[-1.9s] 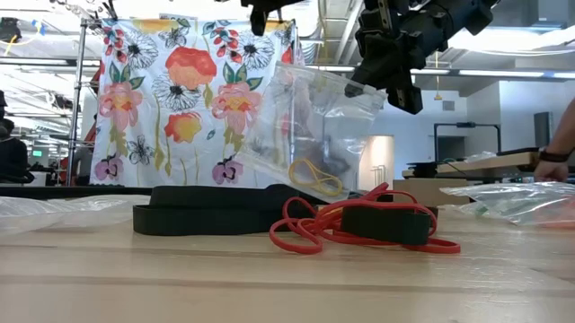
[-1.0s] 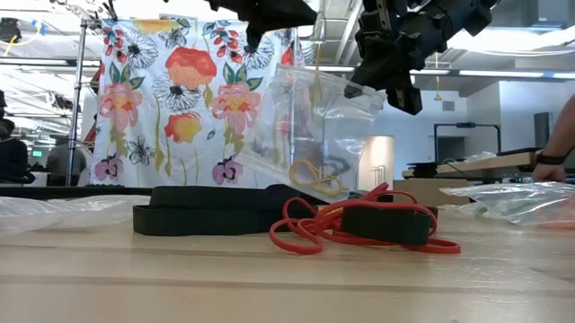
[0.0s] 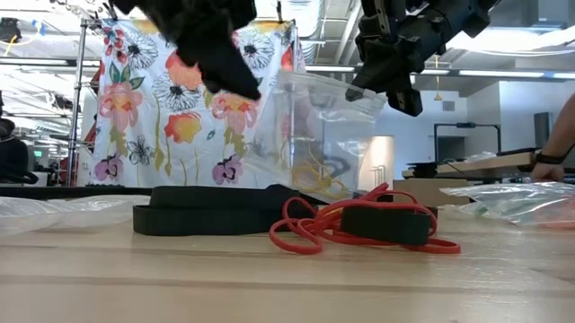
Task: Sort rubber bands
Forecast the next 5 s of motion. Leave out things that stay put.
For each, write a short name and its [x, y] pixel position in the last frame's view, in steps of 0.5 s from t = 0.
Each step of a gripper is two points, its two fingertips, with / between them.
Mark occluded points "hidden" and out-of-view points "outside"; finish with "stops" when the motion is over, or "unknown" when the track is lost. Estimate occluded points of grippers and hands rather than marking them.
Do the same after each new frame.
yellow rubber band: hidden hidden hidden [311, 199] [324, 147] [319, 82] [308, 57] [308, 38] [305, 46] [304, 50] [306, 60]
robot's left gripper: [258, 99]/[255, 89] [269, 199]/[269, 203] [266, 219]/[267, 220] [286, 202]/[286, 202] [303, 157]/[303, 157] [312, 38]/[312, 38] [312, 33]/[312, 33] [309, 11]/[309, 11] [305, 19]/[305, 19] [305, 25]/[305, 25] [304, 36]/[304, 36]

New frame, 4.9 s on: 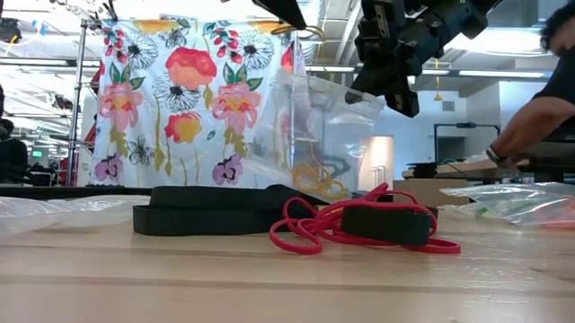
clear plastic zip bag: [314, 135] [323, 141] [330, 140] [330, 143] [326, 147] [321, 150] [316, 153] [323, 99] [328, 94] [351, 145] [363, 147]
yellow rubber band: [320, 182] [328, 187] [333, 188] [336, 190] [334, 192] [331, 194] [328, 196] [321, 146] [326, 143] [353, 189] [367, 189]
yellow rubber band: [306, 164] [312, 170] [318, 173] [320, 177] [315, 180] [308, 182] [301, 184] [309, 136] [313, 131] [339, 182] [353, 185]
yellow rubber band: [304, 54] [315, 82] [319, 101] [319, 108] [319, 115] [320, 121] [320, 127] [340, 60] [360, 53] [373, 137] [377, 188]
robot's left gripper: [304, 30]/[304, 30] [312, 63]/[312, 63] [317, 67]/[317, 67] [315, 76]/[315, 76] [325, 64]/[325, 64] [308, 86]/[306, 85] [315, 28]/[316, 27] outside [271, 8]/[270, 1] outside [266, 22]/[263, 13]
robot's right gripper: [347, 98]/[347, 99] [351, 99]/[352, 100] [361, 104]/[361, 105] [359, 103]/[359, 104] [357, 136]/[358, 136] [338, 121]/[338, 122] [350, 124]/[350, 124] [370, 47]/[370, 48] [375, 71]/[375, 72] [377, 105]/[377, 105] [386, 102]/[386, 103]

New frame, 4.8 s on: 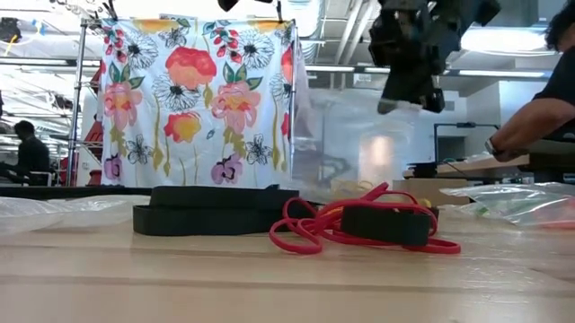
clear plastic zip bag: [359, 148] [369, 146] [379, 144] [382, 144] [383, 144] [369, 144] [339, 144] [333, 146] stops
yellow rubber band: [361, 191] [376, 187] [391, 183] [394, 183] [394, 183] [382, 186] [354, 195] [347, 195] stops
yellow rubber band: [349, 187] [359, 181] [369, 176] [372, 176] [372, 176] [367, 183] [341, 192] [335, 193] stops
yellow rubber band: [370, 188] [387, 190] [403, 192] [407, 193] [407, 193] [394, 196] [368, 197] [359, 197] stops
yellow rubber band: hidden hidden hidden hidden [338, 207] [312, 71] [304, 45] [332, 47] [334, 42] [335, 53] [339, 89]
robot's left gripper: outside [321, 101]/[319, 98] [340, 181]/[343, 184] [343, 203]/[347, 207] [338, 193]/[338, 193] [329, 15]/[329, 15] outside outside outside [332, 5]/[332, 5] [336, 21]/[339, 19]
robot's right gripper: [381, 107]/[381, 108] [385, 90]/[385, 90] [408, 99]/[408, 99] [410, 99]/[410, 100] [410, 99]/[410, 99] [396, 98]/[396, 98] [367, 104]/[367, 105] [363, 109]/[363, 110] stops

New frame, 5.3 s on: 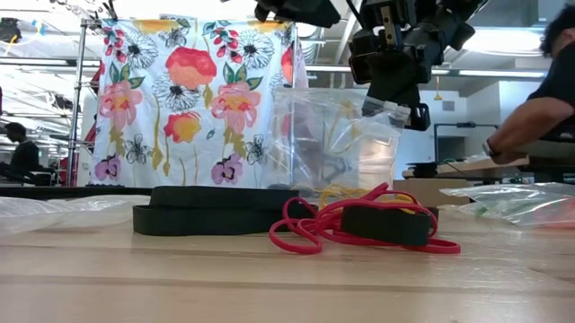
clear plastic zip bag: [334, 148] [370, 157] [355, 157] [361, 167] [378, 176] [391, 174] [404, 173] [342, 151] [342, 132] [335, 133] [334, 130]
yellow rubber band: [347, 196] [386, 202] [367, 198] [371, 200] [388, 204] [401, 204] [413, 204] [353, 193] [360, 166] [346, 179] [335, 180]
yellow rubber band: [335, 195] [373, 200] [355, 196] [358, 198] [374, 202] [386, 202] [397, 203] [323, 188] [319, 167] [314, 173] [304, 174]
yellow rubber band: [359, 197] [400, 204] [382, 201] [386, 202] [404, 206] [420, 208] [437, 211] [368, 198] [380, 170] [367, 177] [354, 184]
yellow rubber band: [344, 128] [382, 151] [360, 136] [363, 148] [378, 165] [386, 161] [394, 158] [349, 126] [340, 111] [341, 100] [346, 100]
robot's left gripper: [332, 24]/[338, 20] [310, 40]/[315, 39] [305, 40]/[310, 40] [305, 38]/[310, 38] [302, 37]/[308, 37] [305, 37]/[310, 38] [270, 13]/[275, 10] [258, 13]/[262, 10] [248, 24]/[252, 22] [249, 20]/[253, 18] [250, 19]/[253, 16]
robot's right gripper: [364, 112]/[364, 113] [402, 132]/[402, 133] [379, 128]/[380, 128] [379, 129]/[379, 129] [406, 157]/[406, 158] [405, 156]/[405, 156] [426, 139]/[426, 140] [372, 129]/[372, 129] [370, 91]/[370, 92] [375, 100]/[375, 100] [374, 99]/[374, 99]

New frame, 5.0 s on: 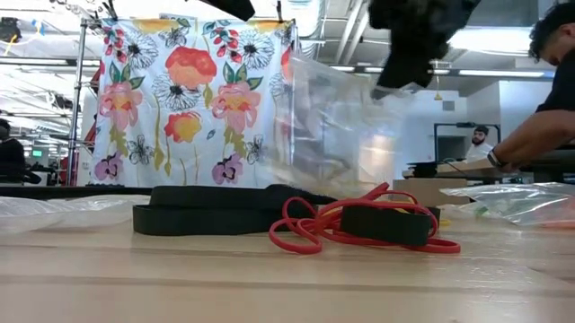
clear plastic zip bag: [334, 130] [315, 114] [296, 97] [298, 98] [276, 126] [247, 101] [249, 103] [247, 103] [245, 103] [258, 108] [263, 114]
yellow rubber band: [335, 180] [317, 166] [298, 153] [295, 148] [285, 189] [253, 172] [257, 172] [255, 172] [253, 172] [272, 185] [279, 188]
yellow rubber band: [304, 174] [287, 157] [270, 141] [271, 138] [251, 181] [210, 157] [210, 157] [209, 156] [208, 155] [225, 174] [234, 182]
yellow rubber band: [354, 184] [329, 171] [305, 159] [303, 154] [297, 193] [265, 178] [269, 179] [267, 179] [264, 179] [282, 190] [287, 193]
yellow rubber band: [346, 100] [332, 91] [319, 81] [320, 75] [309, 112] [291, 85] [299, 82] [298, 84] [296, 85] [314, 87] [318, 88]
robot's left gripper: [250, 19]/[253, 16] [241, 21]/[244, 18] [215, 41]/[213, 33] [222, 33]/[220, 25] [248, 59]/[249, 46] [299, 75]/[298, 60] [317, 78]/[315, 55] [319, 65]/[316, 35] [322, 58]/[319, 26] [337, 57]/[337, 40] [334, 46]/[334, 46]
robot's right gripper: [374, 99]/[374, 99] [348, 78]/[348, 78] [345, 67]/[346, 67] [338, 62]/[338, 62] [330, 97]/[329, 97] [319, 71]/[318, 71] [328, 63]/[327, 63] [326, 65]/[325, 65] [322, 71]/[322, 71] [330, 82]/[330, 82] [329, 85]/[329, 85]

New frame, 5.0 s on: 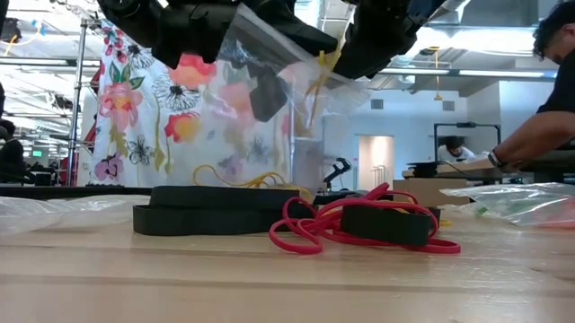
clear plastic zip bag: [263, 114] [300, 134] [319, 139] [337, 143] [334, 147] [341, 150] [350, 154] [360, 158] [370, 162] [365, 138] [349, 96]
yellow rubber band: [279, 188] [306, 196] [322, 198] [338, 200] [339, 197] [346, 197] [352, 199] [359, 201] [366, 204] [364, 186] [356, 155]
yellow rubber band: [234, 182] [263, 192] [287, 195] [312, 198] [315, 197] [324, 197] [331, 198] [338, 201] [344, 203] [335, 183] [316, 149]
yellow rubber band: [287, 193] [315, 199] [332, 201] [349, 203] [350, 201] [357, 200] [364, 201] [372, 204] [380, 206] [375, 188] [361, 156]
yellow rubber band: [318, 88] [334, 63] [344, 89] [354, 115] [349, 130] [343, 127] [340, 128] [341, 132] [341, 137] [329, 109] [309, 60]
robot's left gripper: [334, 46]/[334, 46] [324, 13]/[324, 13] [316, 44]/[316, 44] [311, 33]/[311, 33] [291, 21]/[291, 21] [290, 29]/[290, 29] [289, 27]/[289, 27] [288, 25]/[288, 25] [289, 28]/[289, 28] [285, 35]/[285, 35] [259, 39]/[259, 39]
robot's right gripper: [329, 85]/[329, 85] [353, 107]/[353, 108] [340, 81]/[340, 82] [354, 97]/[354, 98] [355, 111]/[355, 111] [350, 102]/[350, 103] [367, 113]/[367, 113] [388, 123]/[389, 123] [405, 125]/[406, 125] [387, 121]/[388, 121] [378, 51]/[378, 52]

